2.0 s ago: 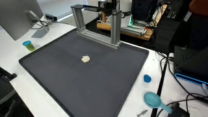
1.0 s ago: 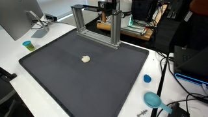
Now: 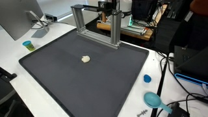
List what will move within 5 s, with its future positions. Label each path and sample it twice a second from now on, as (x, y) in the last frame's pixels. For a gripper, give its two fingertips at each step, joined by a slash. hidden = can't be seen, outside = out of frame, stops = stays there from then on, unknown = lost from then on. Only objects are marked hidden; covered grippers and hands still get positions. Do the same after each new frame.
gripper: outside outside outside (99, 0)/(110, 3) (98, 1)/(110, 3) (99, 2)/(110, 3) (97, 2)/(109, 3) (98, 4)/(109, 6) (100, 5)/(108, 6) (101, 5)/(106, 6) outside/(103, 1)

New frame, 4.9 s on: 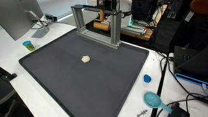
wooden roller with black grip block: (102, 15) (97, 17) (92, 18) (87, 21) (86, 31) (85, 39) (85, 46) (84, 49) (84, 50) (81, 52) (75, 56)
gripper: (99, 3)/(105, 4) outside outside (83, 7)/(89, 8) (79, 23)/(84, 25) (80, 27)/(84, 30) (80, 36)/(85, 38) (80, 39)/(84, 42) (80, 39)/(84, 42) (76, 41)/(80, 45) (70, 45)/(73, 48)

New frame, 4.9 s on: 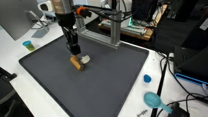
wooden roller with black grip block: (75, 57) (75, 50) (79, 49) (83, 49) (86, 48) (87, 47) (95, 36) (94, 35) (91, 35) (88, 37) (87, 42)
gripper: (71, 45)/(75, 49) (70, 36)/(74, 39) (77, 41)/(81, 45) (79, 39)/(83, 42) (80, 39)/(84, 42) (82, 37)/(86, 40) (90, 25)/(97, 27) (91, 27)/(99, 28) (90, 28)/(98, 28) (83, 30)/(92, 29) (85, 33)/(93, 31)

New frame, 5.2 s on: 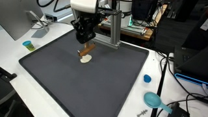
wooden roller with black grip block: (86, 44) (86, 46) (87, 50) (88, 52) (87, 52) (84, 52) (83, 51) (79, 46) (76, 38) (92, 39) (100, 36)
gripper: (83, 36)/(90, 33) (83, 39)/(89, 36) (85, 45)/(90, 41) (88, 46)/(93, 42) (85, 46)/(90, 42) (83, 47)/(88, 43) (79, 47)/(85, 44) (76, 45)/(83, 43) (70, 28)/(80, 28) (90, 27)/(99, 28) (96, 24)/(106, 24)

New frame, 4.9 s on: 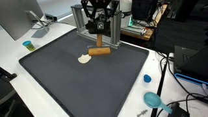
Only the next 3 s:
wooden roller with black grip block: (99, 38) (102, 22) (101, 19) (99, 10) (99, 11) (102, 14) (104, 16)
gripper: (95, 26)/(104, 26) (96, 9)/(105, 8) (96, 8)/(104, 8) outside outside (99, 2)/(104, 2) (101, 2)/(107, 2)

